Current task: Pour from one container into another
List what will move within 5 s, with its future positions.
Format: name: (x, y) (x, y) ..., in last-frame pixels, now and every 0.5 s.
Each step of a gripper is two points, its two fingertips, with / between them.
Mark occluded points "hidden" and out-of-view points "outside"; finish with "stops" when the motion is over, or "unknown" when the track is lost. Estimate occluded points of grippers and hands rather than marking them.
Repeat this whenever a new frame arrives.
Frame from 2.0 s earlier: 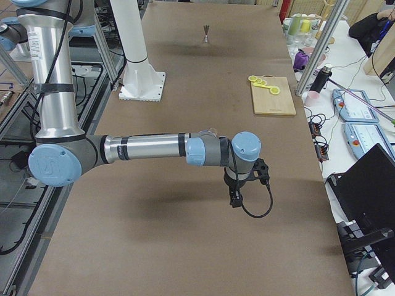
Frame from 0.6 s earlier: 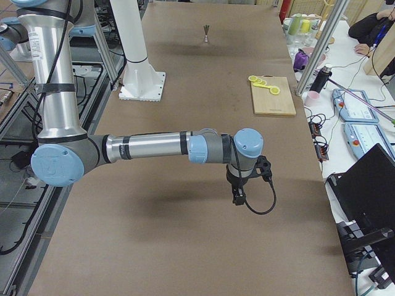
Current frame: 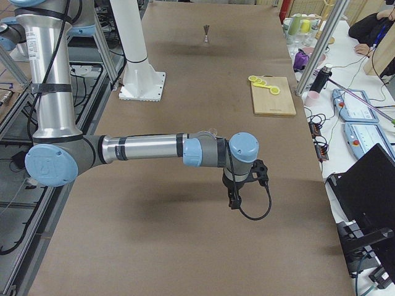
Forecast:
robot's right gripper: (227, 184)/(232, 205) (226, 187)/(230, 209) (221, 190)/(224, 213) (222, 190)/(225, 213) (218, 194)/(222, 218) (221, 193)/(225, 216) (226, 192)/(231, 215) (229, 195)/(235, 217) (239, 189)/(248, 211) (241, 171)/(252, 191) (239, 157)/(253, 175)

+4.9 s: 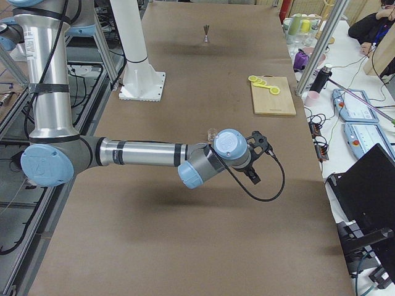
robot's right gripper: (240, 160)/(254, 178) (230, 152)/(246, 166) (222, 153)/(240, 164) (220, 149)/(238, 157) (215, 148)/(233, 154) (216, 148)/(234, 152) (217, 144)/(234, 146) (213, 141)/(230, 143) (210, 140)/(226, 141) (206, 139)/(223, 140) (206, 138)/(222, 138)

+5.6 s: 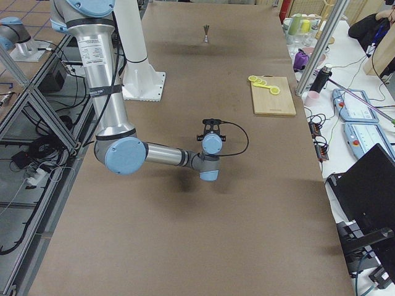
robot's left gripper: outside outside outside outside/(222, 1) (232, 3)/(224, 10) (223, 11)/(214, 18) (216, 10)/(209, 16) (213, 11)/(206, 17) (211, 11)/(205, 16) (204, 15)/(200, 22) (201, 20)/(197, 26)
robot's right gripper: (204, 137)/(219, 137) (204, 137)/(218, 137) (205, 137)/(216, 137) (208, 137)/(216, 137) (213, 138)/(222, 138) (223, 136)/(232, 136) (230, 128)/(239, 128) (230, 117)/(240, 117) (229, 107)/(239, 109) (227, 106)/(237, 108) (226, 106)/(235, 107)

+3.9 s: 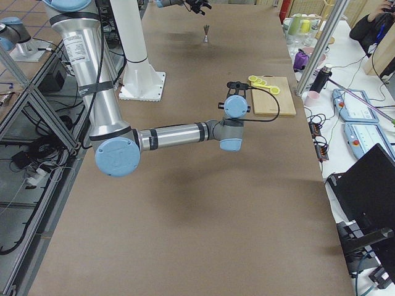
robot's left gripper: (211, 10)/(205, 16) (205, 15)/(201, 21) (202, 19)/(197, 25) (200, 22)/(195, 28) (198, 25)/(194, 32) (200, 27)/(197, 34) (203, 29)/(202, 35) (206, 31)/(205, 37) (208, 33)/(208, 38) stops

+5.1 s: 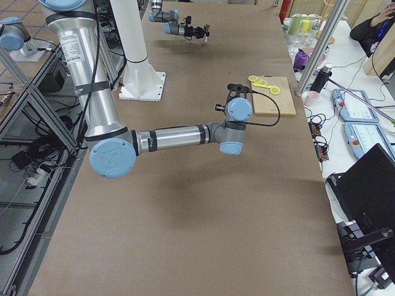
small clear glass cup: hidden hidden hidden hidden hidden hidden hidden hidden (248, 77) (249, 73) (252, 68)
metal jigger: (206, 33) (209, 37) (212, 41) (214, 44) hidden hidden hidden hidden hidden hidden (230, 60)
robot's left gripper: (210, 35)/(209, 36) (210, 40)/(210, 42) (214, 44)/(214, 45) (221, 46)/(220, 48) (235, 57)/(234, 59) (245, 59)/(244, 61) (246, 59)/(245, 61) (244, 61)/(242, 63) (240, 61)/(238, 63) (235, 63)/(234, 65) (235, 63)/(234, 65)
robot's right gripper: (224, 110)/(234, 112) (225, 112)/(234, 114) (225, 109)/(235, 110) (230, 98)/(240, 100) (239, 86)/(249, 87) (239, 77)/(249, 78) (240, 78)/(250, 80) (238, 77)/(248, 77) (241, 79)/(251, 78) (244, 77)/(254, 77) (246, 70)/(256, 70)

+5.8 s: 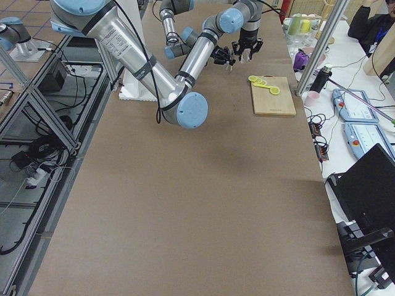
small clear glass cup: (246, 56) (243, 55) (241, 54) (237, 55) (236, 55) (236, 54) (236, 53) (238, 52) stops
robot's right gripper: (240, 61)/(250, 60) (238, 60)/(247, 58) (236, 59)/(245, 58) (233, 58)/(242, 57) (231, 58)/(239, 58) (231, 57)/(240, 56) (232, 55)/(240, 54) stops

